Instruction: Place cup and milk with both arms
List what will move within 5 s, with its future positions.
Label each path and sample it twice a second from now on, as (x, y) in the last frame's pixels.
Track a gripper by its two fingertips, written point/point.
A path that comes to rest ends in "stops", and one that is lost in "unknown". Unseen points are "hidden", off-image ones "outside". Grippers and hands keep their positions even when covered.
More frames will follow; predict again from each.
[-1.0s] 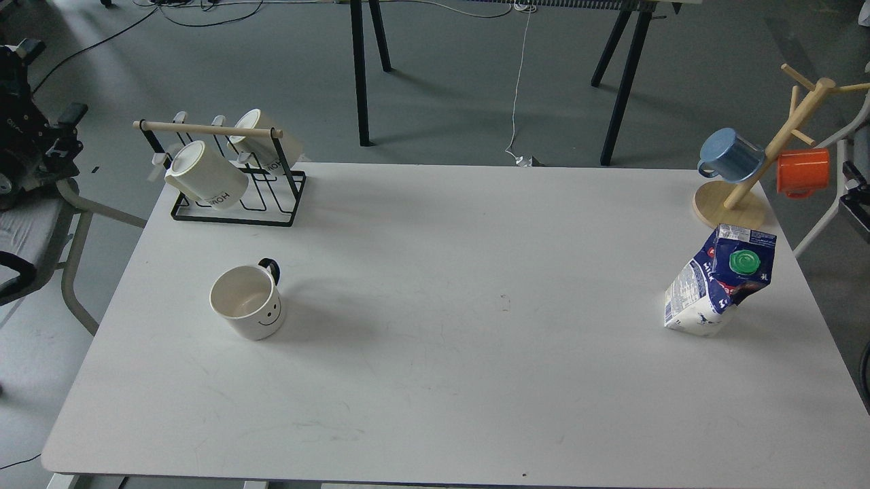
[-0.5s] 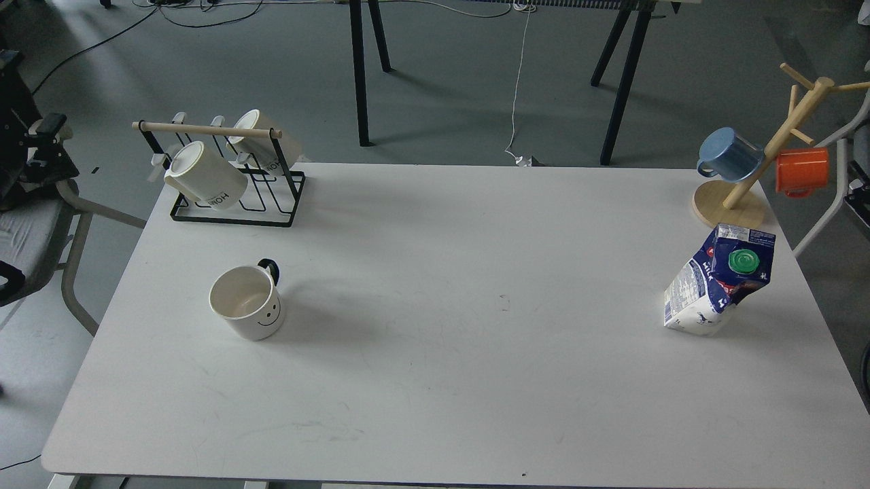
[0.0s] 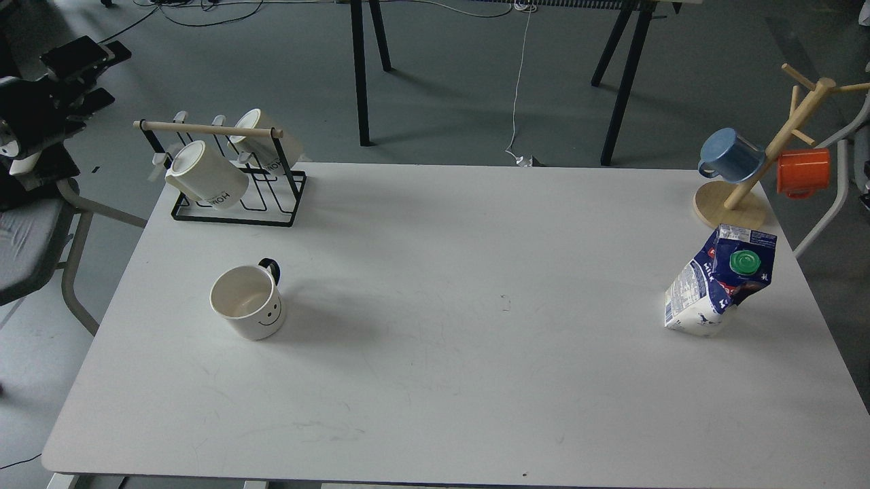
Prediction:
white smiley face mug with black handle: (249, 299) (249, 299) (249, 299) (248, 300) (249, 300) (295, 259) (428, 277) (442, 312) (436, 328) (425, 327) (424, 327)
robot's left gripper: (118, 52)/(105, 97) (207, 222)/(162, 211) (241, 265)/(199, 251) (238, 287)/(202, 277) (226, 278)/(226, 278) (261, 230)/(261, 230) (420, 253)/(420, 253) (442, 296)/(438, 294) (418, 303)/(397, 291) (345, 130)/(339, 163) (228, 61)/(252, 109)
robot's right gripper: outside/(868, 164) outside outside outside outside outside outside outside outside outside (851, 345)/(786, 351)

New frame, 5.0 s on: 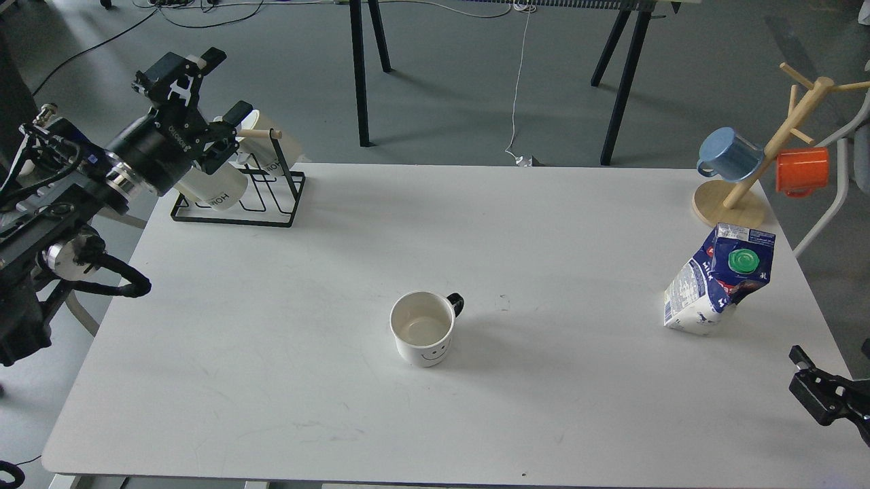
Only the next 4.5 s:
blue and white milk carton with green cap: (718, 280) (718, 280) (718, 280) (718, 280) (698, 272) (653, 240) (535, 275) (510, 299) (500, 310) (500, 312)
robot's left gripper: (229, 61)/(253, 110) (230, 78)/(252, 125) (229, 86)/(251, 134) (230, 93)/(251, 140) (229, 96)/(250, 143) (230, 99)/(250, 146) (235, 105)/(253, 151) (231, 105)/(249, 152) stops
robot's right gripper: (845, 345)/(780, 352) (735, 331)/(680, 344) (746, 302)/(690, 313) (726, 296)/(673, 304) (703, 284)/(685, 286) (657, 251)/(641, 255) (545, 281)/(531, 291) (520, 305)/(505, 317) (534, 304)/(491, 339) (553, 329)/(509, 366)

